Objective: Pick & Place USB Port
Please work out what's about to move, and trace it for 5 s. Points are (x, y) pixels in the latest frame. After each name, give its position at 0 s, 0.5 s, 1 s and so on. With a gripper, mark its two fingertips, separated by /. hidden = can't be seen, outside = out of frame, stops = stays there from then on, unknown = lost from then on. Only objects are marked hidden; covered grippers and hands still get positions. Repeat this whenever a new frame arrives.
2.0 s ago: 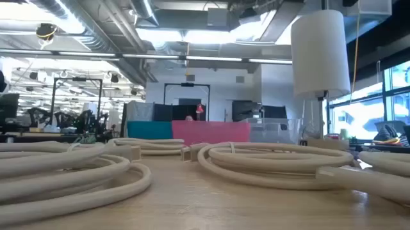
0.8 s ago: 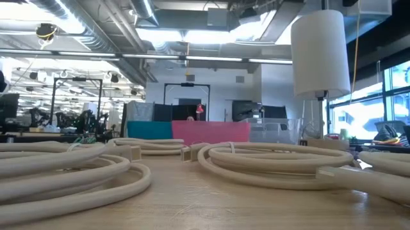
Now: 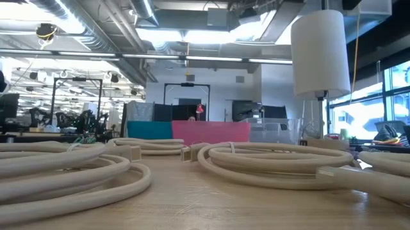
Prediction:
coiled white USB cable: (259, 151) (259, 151) (259, 151) (259, 151) (259, 151) (259, 151) (253, 122) (246, 87) (238, 51) (213, 102) (211, 126)
robot's left gripper: outside outside outside (119, 13)/(119, 13) (117, 14)/(117, 14) (111, 23)/(111, 23) stops
robot's right gripper: outside outside (349, 33)/(347, 39) (345, 77)/(346, 81) (285, 95)/(284, 99) (255, 133)/(250, 136) (253, 160)/(253, 159) (269, 130)/(269, 130) (223, 48)/(223, 48) (204, 97)/(205, 98) (201, 129)/(202, 129)

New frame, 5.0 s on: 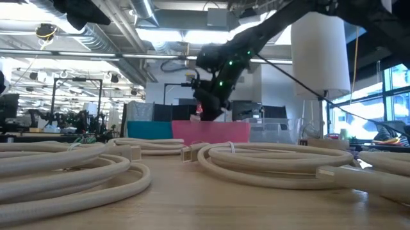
coiled white USB cable: (147, 146) (147, 146) (147, 146) (147, 146) (147, 146) (147, 146) (147, 146) (147, 146) (163, 129) (204, 87) (217, 94)
robot's left gripper: (110, 24)/(110, 24) (109, 25)/(108, 25) (109, 25)/(108, 24) (109, 25)/(109, 24) (109, 24)/(109, 24) (109, 24)/(109, 24) (109, 23)/(109, 23) (108, 22)/(108, 22) (107, 23)/(107, 22) (106, 24)/(106, 24) (101, 30)/(101, 30)
robot's right gripper: (201, 129)/(202, 129) (201, 139)/(205, 138) (198, 93)/(200, 97) (178, 74)/(177, 80) (158, 112)/(157, 117) (160, 129)/(160, 130) (137, 94)/(138, 95) (152, 147)/(152, 145) (149, 146)/(149, 146) (199, 65)/(199, 65) (220, 96)/(220, 96)

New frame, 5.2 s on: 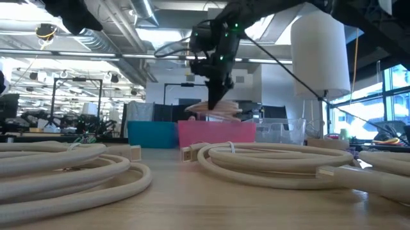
coiled white USB cable: (272, 164) (272, 164) (272, 164) (272, 164) (272, 164) (272, 160) (273, 154) (272, 150) (269, 157) (275, 160) (272, 136)
robot's left gripper: (101, 30)/(101, 30) (102, 30)/(102, 29) (102, 29)/(102, 29) (102, 29)/(102, 29) (106, 25)/(106, 25) (107, 21)/(107, 21) stops
robot's right gripper: (210, 109)/(210, 109) (211, 133)/(211, 133) (202, 127)/(206, 127) (238, 84)/(237, 90) (286, 62)/(284, 74) (276, 112)/(279, 119) (275, 155)/(280, 159) (274, 158)/(279, 159) (272, 141)/(276, 142) (287, 162)/(289, 159) (282, 151)/(282, 151)

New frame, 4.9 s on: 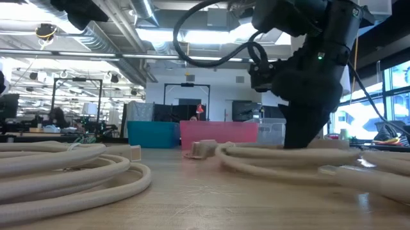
coiled white USB cable: (282, 161) (249, 95) (222, 85) (212, 104) (211, 124) (211, 128) hidden hidden hidden hidden hidden
coiled white USB cable: (377, 177) (379, 175) (379, 175) (379, 175) (379, 175) (379, 175) (379, 175) (379, 175) (379, 175) (375, 160) (369, 133)
robot's right gripper: (287, 165)/(287, 165) (227, 76)/(227, 75) (222, 79)/(223, 79) (221, 108)/(221, 108) (226, 132)/(227, 132) (223, 123)/(229, 122) (221, 75)/(225, 77) outside/(272, 14) (366, 54)/(356, 64) outside/(409, 119) outside

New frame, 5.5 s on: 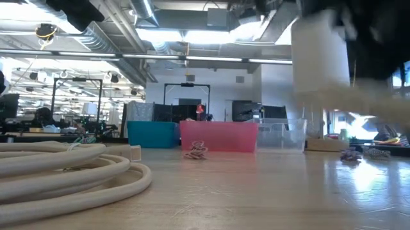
coiled white USB cable: (362, 104) (233, 45) (215, 70) (216, 89) (212, 101) (208, 111) (208, 117) (208, 123) stops
robot's left gripper: (103, 20)/(103, 20) (103, 20)/(103, 20) (103, 20)/(103, 20) (103, 20)/(103, 20) (103, 20)/(103, 20) (103, 20)/(103, 20) (103, 20)/(103, 20) (103, 20)/(103, 20) (104, 20)/(103, 19) (109, 20)/(109, 20) (60, 87)/(60, 86)
robot's right gripper: (350, 97)/(349, 96) (239, 45)/(239, 44) (221, 75)/(222, 75) (224, 93)/(224, 93) (222, 103)/(223, 102) (218, 118)/(219, 118) (216, 125)/(220, 123) (220, 91)/(226, 91) (248, 43)/(247, 50) outside outside

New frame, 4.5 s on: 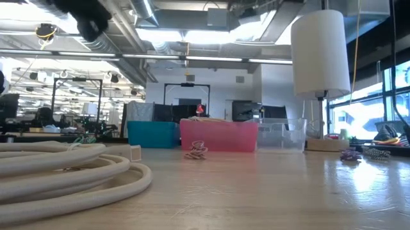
coiled white USB cable: (69, 180) (69, 180) (68, 180) (68, 180) (67, 178) (99, 131) (153, 54) (195, 68) (204, 89) (211, 111) (212, 116)
robot's left gripper: (109, 20)/(109, 20) (60, 87)/(60, 86) (9, 133)/(5, 130) (74, 119)/(55, 109) (78, 130)/(60, 119) (68, 180)/(58, 178) (158, 41)/(156, 38) (188, 57)/(189, 57) (203, 97)/(203, 96) (202, 130)/(203, 130) (207, 111)/(210, 110)
robot's right gripper: outside outside outside outside outside outside/(267, 0) outside/(268, 2) outside/(268, 3) outside/(268, 3) outside/(269, 5) outside/(272, 11)

